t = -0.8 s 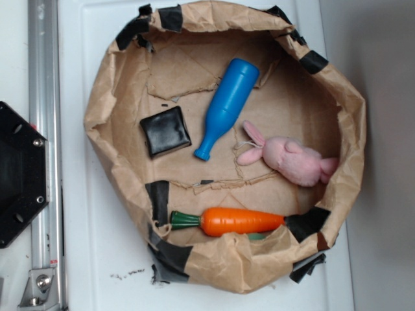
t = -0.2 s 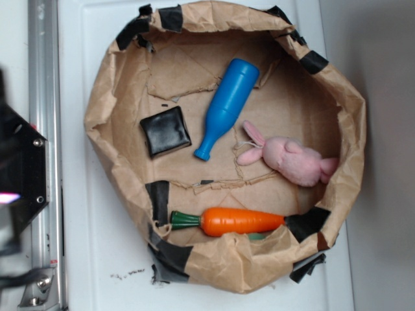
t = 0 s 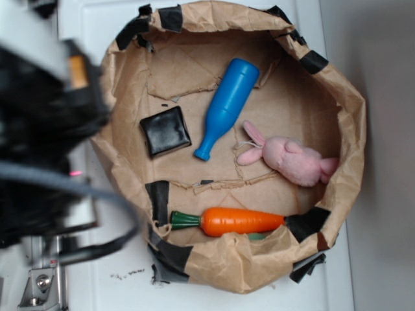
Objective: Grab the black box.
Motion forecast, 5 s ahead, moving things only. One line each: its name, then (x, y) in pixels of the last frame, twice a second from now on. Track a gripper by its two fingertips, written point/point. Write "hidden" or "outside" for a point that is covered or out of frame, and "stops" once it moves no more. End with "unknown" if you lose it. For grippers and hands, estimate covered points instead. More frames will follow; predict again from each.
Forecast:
black box: (166, 132) hidden hidden hidden hidden (166, 132) (166, 132) hidden hidden hidden (161, 116)
robot's right gripper: (82, 100)/(103, 189) (157, 99)/(182, 163) (165, 84)/(187, 142) (166, 84)/(188, 142) (159, 101)/(176, 154) (150, 85)/(167, 140) (156, 79)/(174, 133) (175, 111)/(194, 161) (186, 131)/(201, 174) (183, 117)/(197, 153) (181, 97)/(198, 138)

